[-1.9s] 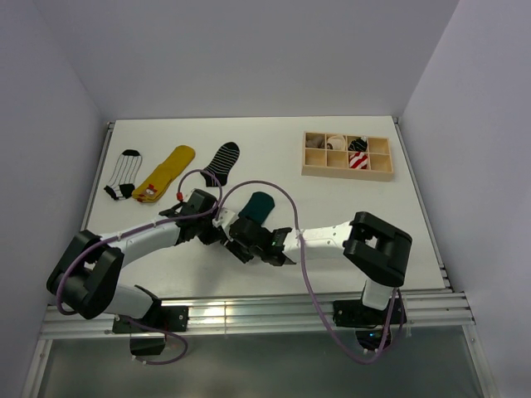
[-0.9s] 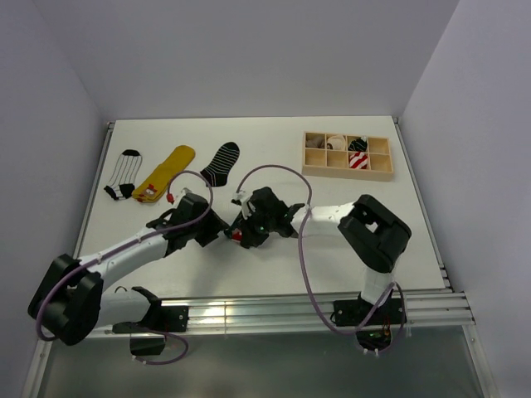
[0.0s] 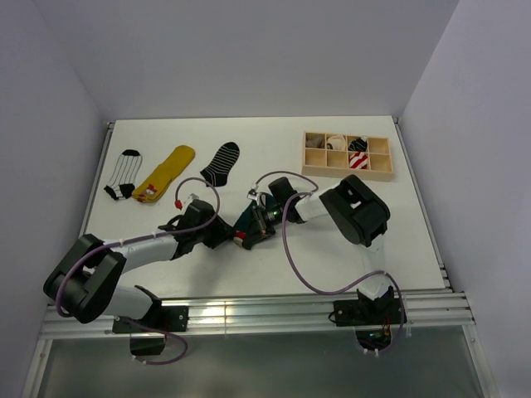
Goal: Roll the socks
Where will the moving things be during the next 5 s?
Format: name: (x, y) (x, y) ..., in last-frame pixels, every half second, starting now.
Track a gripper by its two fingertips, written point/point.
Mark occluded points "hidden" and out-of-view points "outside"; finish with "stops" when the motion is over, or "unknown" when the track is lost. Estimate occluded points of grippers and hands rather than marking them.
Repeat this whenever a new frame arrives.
robot's right gripper: (244, 245)/(244, 245) (244, 239)/(250, 236) (238, 241)/(246, 233) (240, 246)/(248, 238) (239, 247)/(248, 238) (237, 252)/(245, 243) (234, 247)/(243, 237) (235, 253)/(242, 244) (243, 245)/(243, 245) stops

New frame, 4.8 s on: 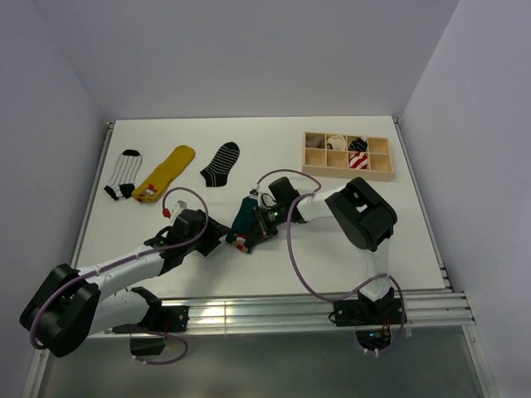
robot's left gripper: (220, 240)/(229, 229) (228, 241)/(232, 235) (233, 236)/(234, 235) (232, 237)/(233, 236) (232, 237)/(234, 236) (225, 234)/(235, 227) (214, 237)/(228, 224) (222, 241)/(232, 230) (231, 237)/(232, 236) stops
robot's right gripper: (246, 246)/(246, 246) (246, 247)/(246, 247) (247, 240)/(254, 237) (239, 247)/(247, 238) (242, 250)/(249, 242) (239, 250)/(241, 247) (238, 247)/(240, 246) (240, 248)/(241, 248) (241, 246)/(244, 246) (237, 243)/(246, 234) (240, 250)/(248, 240)

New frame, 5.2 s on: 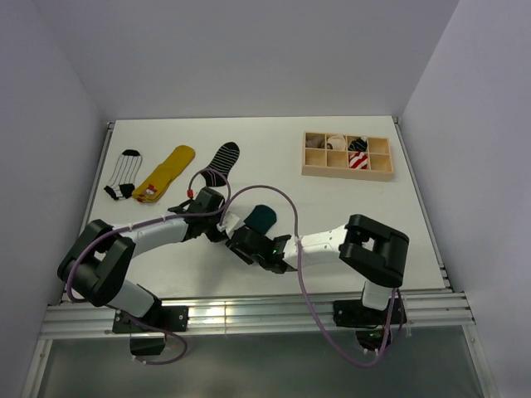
robot's left gripper: (233, 234)/(234, 234) (233, 232)/(233, 232) (220, 229)/(236, 217) (221, 239)/(235, 228) (232, 235)/(237, 231) (233, 233)/(234, 232) (233, 233)/(234, 232) (232, 231)/(236, 229) (216, 223)/(233, 211) (218, 236)/(232, 224) (228, 236)/(237, 228)
robot's right gripper: (243, 249)/(249, 241) (245, 241)/(245, 241) (247, 242)/(247, 242) (244, 243)/(245, 243) (244, 245)/(246, 245) (245, 235)/(252, 231) (240, 246)/(249, 237) (244, 240)/(244, 240) (246, 238)/(246, 238) (248, 237)/(248, 237) (247, 242)/(247, 242)

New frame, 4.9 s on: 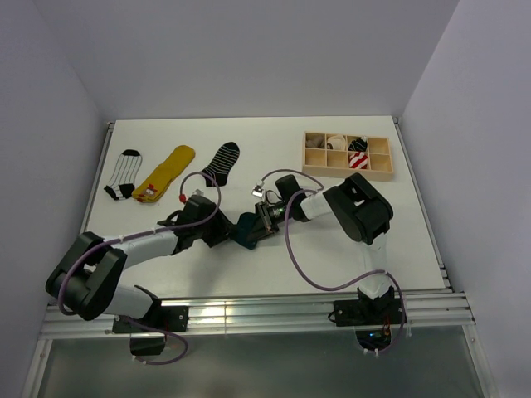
robot's right gripper: (247, 242)/(247, 242) (249, 237)/(256, 235) (244, 241)/(254, 232) (244, 245)/(247, 240) (248, 239)/(249, 238) (248, 240)/(249, 239) (248, 241)/(249, 242) (252, 233)/(259, 230) (245, 242)/(253, 233) (248, 235)/(248, 235) (247, 236)/(247, 236)

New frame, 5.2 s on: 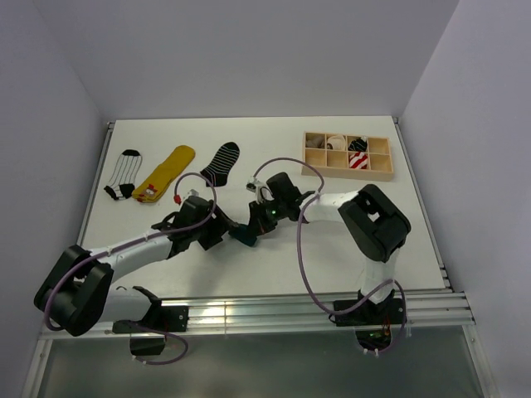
dark teal sock with red pattern: (244, 235) (245, 238) (246, 240) (244, 240) hidden hidden hidden hidden (377, 162) stops
robot's left gripper: (222, 238)/(236, 225) (232, 236)/(241, 227) (239, 234)/(241, 231) (239, 235)/(242, 232) (240, 235)/(244, 233) (239, 235)/(243, 232) (201, 182)/(216, 169) (149, 175)/(170, 162) (140, 182)/(165, 168) stops
robot's right gripper: (246, 237)/(246, 237) (247, 242)/(247, 242) (248, 238)/(254, 236) (239, 246)/(251, 233) (245, 252)/(254, 239) (247, 244)/(250, 240) (266, 231)/(270, 228) (331, 160)/(337, 161) (375, 157)/(380, 159) (382, 160)/(387, 162) (376, 159)/(380, 161)

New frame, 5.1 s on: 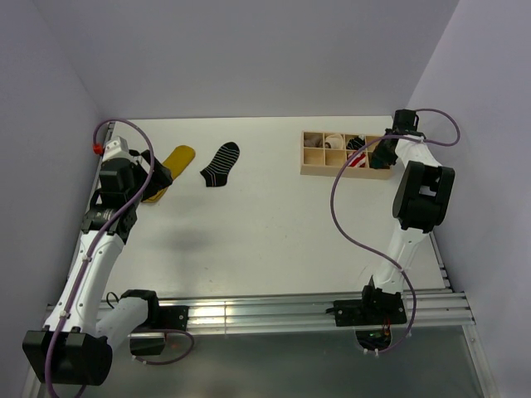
dark teal sock with red pattern: (378, 161) (378, 161) (378, 160) (377, 161) (374, 162) (367, 163) stops
wooden compartment box: (346, 155) (346, 155) (346, 154) (345, 155) (342, 155) (336, 155) stops
robot's right gripper: (374, 159)/(378, 162) (372, 160)/(376, 163) (372, 161)/(377, 164) (373, 163)/(377, 165) (369, 164)/(373, 167) (361, 165)/(365, 168) (360, 165)/(366, 169) (357, 166)/(367, 172) (358, 165)/(369, 171) (361, 164)/(366, 167) (362, 169)/(364, 170)

